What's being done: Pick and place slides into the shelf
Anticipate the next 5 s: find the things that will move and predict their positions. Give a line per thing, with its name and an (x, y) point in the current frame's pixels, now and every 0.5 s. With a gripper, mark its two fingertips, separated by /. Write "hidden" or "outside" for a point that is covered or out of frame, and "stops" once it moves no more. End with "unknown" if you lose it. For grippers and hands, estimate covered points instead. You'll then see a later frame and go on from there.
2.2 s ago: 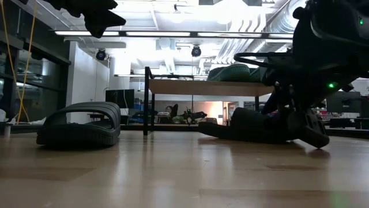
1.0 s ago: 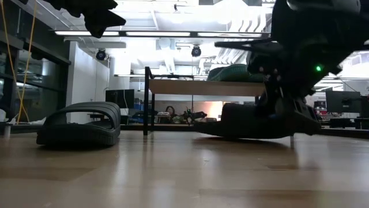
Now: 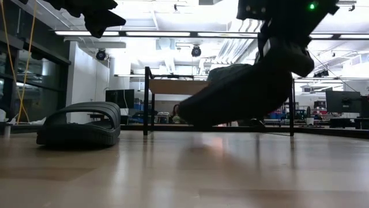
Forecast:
black slide sandal: (236, 95) (223, 74) (210, 53) (199, 36) (194, 34) (191, 36) (190, 34) (189, 46) (193, 53) (197, 61) (199, 66)
robot's right gripper: (248, 80)/(248, 80) (237, 58)/(237, 58) (225, 35)/(225, 35) (213, 18)/(213, 18) (206, 12)/(206, 12) (204, 24)/(204, 24) (201, 23)/(201, 23) (199, 35)/(199, 35) (198, 47)/(198, 47) (206, 55)/(206, 55) (207, 59)/(207, 59)

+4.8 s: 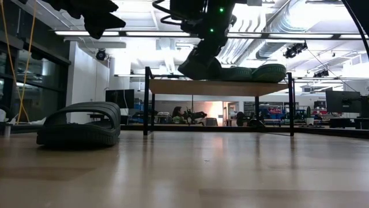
black slide sandal: (199, 66) (199, 67) (199, 68) (200, 69) (199, 71) (197, 71) (196, 71) (193, 72) (188, 73) stops
robot's right gripper: (209, 57)/(209, 57) (203, 59)/(203, 59) (212, 61)/(212, 61) (211, 66)/(213, 63) (208, 70)/(214, 63) (206, 71)/(212, 64) (197, 56)/(203, 50) (191, 60)/(194, 54) (178, 66)/(181, 62) (161, 60)/(164, 58) (172, 69)/(175, 68)

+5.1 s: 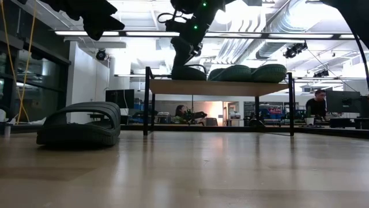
black slide sandal: (189, 73) (195, 73) (199, 72) (202, 71) stops
robot's left gripper: (125, 28)/(120, 18) (125, 28)/(120, 18) (125, 29)/(120, 18) (125, 28)/(120, 18) (125, 29)/(120, 18) (125, 29)/(120, 18) (124, 29)/(119, 18) (124, 28)/(118, 17) (110, 51)/(104, 42) (107, 69)/(103, 62) (101, 89)/(96, 80)
robot's right gripper: (176, 71)/(179, 69) (184, 73)/(188, 71) (190, 67)/(194, 64) (191, 63)/(194, 60) (189, 63)/(193, 61) (182, 60)/(185, 60) (164, 41)/(167, 44) (152, 18)/(155, 22) (150, 25)/(154, 28) (160, 39)/(163, 42) (166, 50)/(166, 51)

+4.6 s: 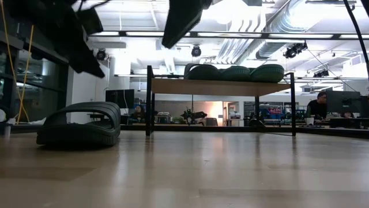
black slide sandal: (80, 125) (80, 125) (80, 125) (80, 125) (80, 125) (80, 125) (80, 126) (85, 125) (91, 124) (101, 109) (113, 81)
robot's left gripper: (106, 76)/(102, 70) (99, 94)/(95, 86) (105, 105)/(100, 95) (103, 112)/(97, 101) (99, 112)/(91, 100) (101, 111)/(92, 99) (98, 125)/(89, 113) (97, 120)/(92, 115) (105, 112)/(104, 111) (108, 101)/(108, 101) (113, 73)/(113, 73)
robot's right gripper: (165, 45)/(166, 47) (165, 50)/(166, 51) (165, 51)/(165, 51) (165, 51)/(165, 51) (165, 50)/(165, 51) (165, 50)/(165, 51) (165, 50)/(165, 51) (165, 50)/(165, 51) (165, 51)/(165, 51) (165, 51)/(165, 49) (135, 17)/(135, 11)

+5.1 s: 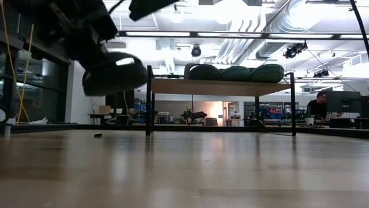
black slide sandal: (115, 75) (117, 61) (118, 61) (120, 61) (122, 62) (123, 64) (123, 68) (126, 65) (131, 35) (142, 30) (158, 30)
robot's left gripper: (113, 66)/(113, 66) (113, 50)/(112, 49) (113, 50)/(112, 49) (113, 50)/(112, 49) (114, 51)/(113, 50) (116, 53)/(115, 52) (119, 60)/(115, 54) (124, 49)/(117, 38) (114, 40)/(108, 31) stops
robot's right gripper: (133, 18)/(132, 11) (121, 38)/(120, 24) (127, 44)/(127, 30) (132, 51)/(133, 38) (133, 46)/(133, 45) (134, 46)/(134, 46) (134, 47)/(134, 46) (136, 42)/(136, 42) (140, 15)/(140, 15) outside (165, 12)/(165, 12)

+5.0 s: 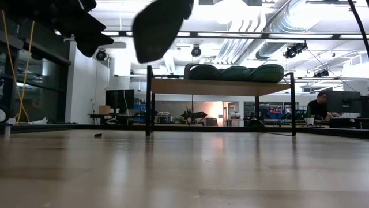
black slide sandal: (158, 30) (172, 37) (169, 46) (170, 54) (169, 63) (170, 67) (174, 66) (172, 69) stops
robot's right gripper: (165, 12)/(165, 12) (181, 19)/(181, 19) (176, 32)/(176, 32) (177, 41)/(177, 41) (175, 59)/(175, 59) (176, 66)/(176, 66) (180, 65)/(180, 65) (178, 73)/(179, 71) (180, 70)/(183, 65) (173, 57)/(176, 52) (163, 32)/(167, 28)

